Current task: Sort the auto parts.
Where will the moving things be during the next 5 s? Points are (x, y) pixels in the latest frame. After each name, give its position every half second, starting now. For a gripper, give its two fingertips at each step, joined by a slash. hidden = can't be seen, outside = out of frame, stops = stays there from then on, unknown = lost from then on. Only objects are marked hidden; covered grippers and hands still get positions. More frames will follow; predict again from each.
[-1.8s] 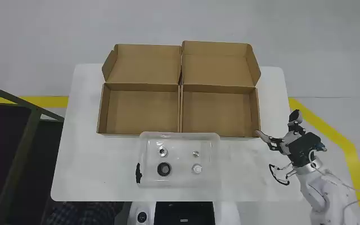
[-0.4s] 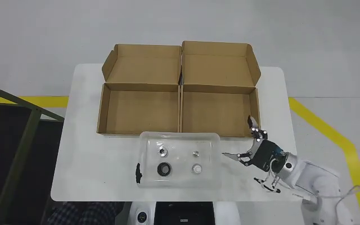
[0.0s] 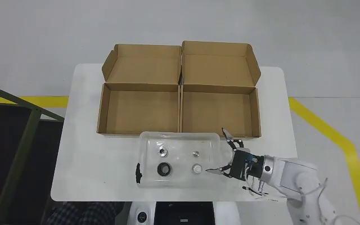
white plastic bottle: (197, 169) (197, 169) (197, 169) (197, 169) (197, 169) (197, 169) (197, 167) (199, 153) (210, 134) (222, 118) (212, 111)
robot's right gripper: (206, 171)/(219, 130) (199, 179)/(207, 138) (197, 182)/(203, 142) (194, 181)/(198, 147) (193, 179)/(195, 154) (191, 175)/(191, 162) (190, 174)/(190, 160) (189, 157)/(193, 143) (205, 136)/(210, 123) (221, 119)/(227, 107) (213, 110)/(220, 99)

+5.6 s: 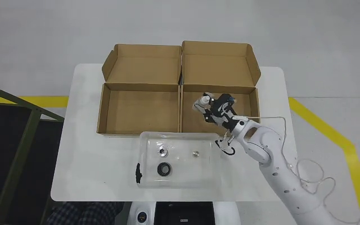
small silver metal fitting: (196, 154) (196, 154) (196, 154) (196, 154) (196, 154) (196, 154) (196, 154) (196, 154) (196, 152) (197, 148) (197, 144)
robot's right gripper: (195, 104)/(203, 95) (190, 103)/(197, 95) (187, 107)/(201, 93) (185, 119)/(207, 88) (185, 155)/(200, 116) (187, 174)/(196, 136) (190, 175)/(198, 138) (193, 166)/(199, 140) (192, 155)/(194, 150) (188, 155)/(189, 150) (186, 147)/(188, 142)

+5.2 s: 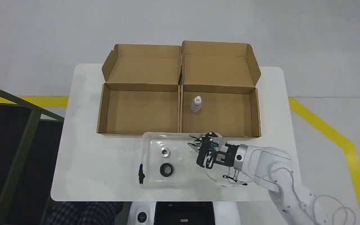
small silver metal fitting: (197, 142) (204, 127) (214, 108) (215, 104) (214, 106) hidden (214, 110) stops
robot's right gripper: (188, 141)/(190, 136) (194, 126)/(197, 121) (207, 102)/(210, 97) (207, 100)/(210, 97) (206, 104)/(209, 100) (202, 112)/(216, 94) (202, 124)/(221, 91) (187, 156)/(199, 115) (178, 174)/(182, 136) (174, 180)/(174, 148) (170, 180)/(168, 155)

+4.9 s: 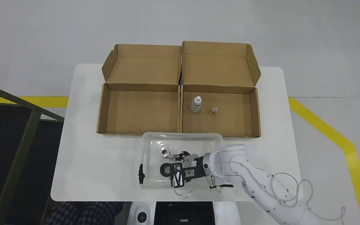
black cylindrical sleeve: (167, 170) (167, 170) (167, 170) (168, 165) (169, 161) (178, 145) (190, 128) (195, 116) (179, 111) (171, 109) (168, 113)
robot's right gripper: (171, 180)/(169, 154) (168, 179)/(166, 157) (166, 180)/(163, 158) (163, 177)/(160, 161) (166, 170)/(165, 152) (172, 155)/(174, 136) (186, 135)/(190, 116) (190, 123)/(196, 104) (174, 117)/(180, 100) (164, 114)/(170, 99) (161, 116)/(166, 102)

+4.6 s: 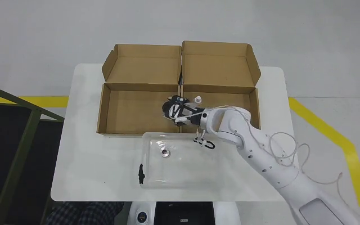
black cylindrical sleeve: (169, 109) (168, 114) stops
silver metal bushing: (165, 152) (165, 152) (165, 152) hidden hidden hidden hidden (165, 152) (163, 152) (162, 151) (168, 143)
robot's right gripper: (163, 115)/(169, 100) (161, 116)/(166, 102) (160, 120)/(164, 106) (160, 121)/(165, 105) (154, 128)/(159, 105) (156, 157)/(159, 129) (161, 163)/(164, 137) (163, 161)/(165, 140) (162, 159)/(163, 144) (159, 159)/(159, 148) (160, 152)/(162, 139)

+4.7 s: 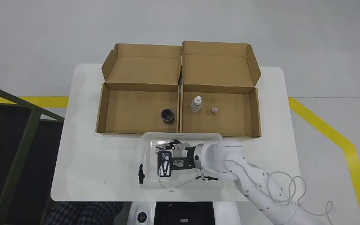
silver metal bushing: (161, 151) (172, 138) (183, 125) (181, 113) (170, 101) hidden hidden hidden hidden hidden (164, 100)
robot's right gripper: (158, 158)/(158, 146) (165, 149)/(167, 135) (180, 129)/(184, 116) (178, 117)/(182, 105) (166, 105)/(170, 94) (160, 99)/(165, 89) (161, 98)/(165, 89) (160, 101)/(164, 92) (156, 105)/(163, 90) (150, 106)/(159, 84) (168, 114)/(186, 80)

